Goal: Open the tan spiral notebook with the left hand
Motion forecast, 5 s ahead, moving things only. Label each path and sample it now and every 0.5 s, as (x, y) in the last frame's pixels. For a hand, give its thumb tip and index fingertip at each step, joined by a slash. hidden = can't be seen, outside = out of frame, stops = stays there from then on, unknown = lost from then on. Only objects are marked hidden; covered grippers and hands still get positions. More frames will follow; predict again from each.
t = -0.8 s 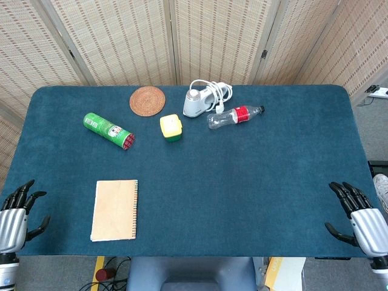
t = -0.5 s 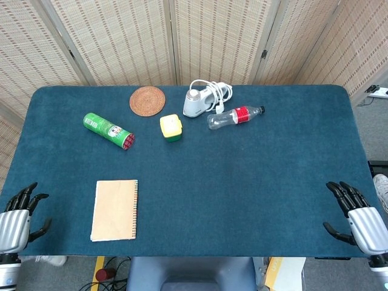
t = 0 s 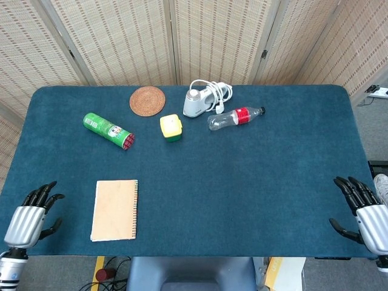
tan spiral notebook: (115, 210) (115, 210) (115, 210) (115, 210) (116, 210) (123, 208) (136, 203) (147, 197) (150, 198) (138, 204) (137, 214)
left robot hand: (61, 218)/(64, 196) (84, 225)/(93, 199) (91, 221)/(107, 197) (89, 216)/(104, 193) (93, 218)/(109, 196) (102, 218)/(116, 197) (115, 215)/(126, 195) (129, 209)/(140, 193) (138, 204)/(148, 196) (131, 202)/(137, 202) (150, 215)/(158, 212)
right robot hand: (330, 219)/(334, 179) (329, 221)/(333, 181) (327, 224)/(330, 184) (326, 224)/(329, 185) (326, 225)/(329, 185) (326, 224)/(329, 185) (327, 224)/(331, 184) (331, 223)/(335, 184) (332, 223)/(337, 183) (331, 224)/(336, 184) (332, 226)/(339, 186)

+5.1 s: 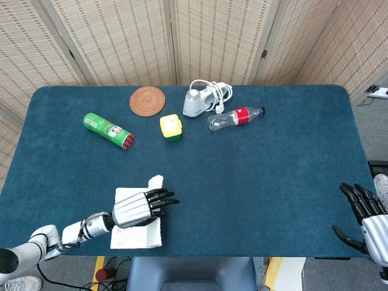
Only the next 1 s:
tan spiral notebook: (138, 216) (156, 217) (156, 217)
left robot hand: (156, 218)/(164, 214) (179, 224)/(202, 207) (107, 197)/(114, 174)

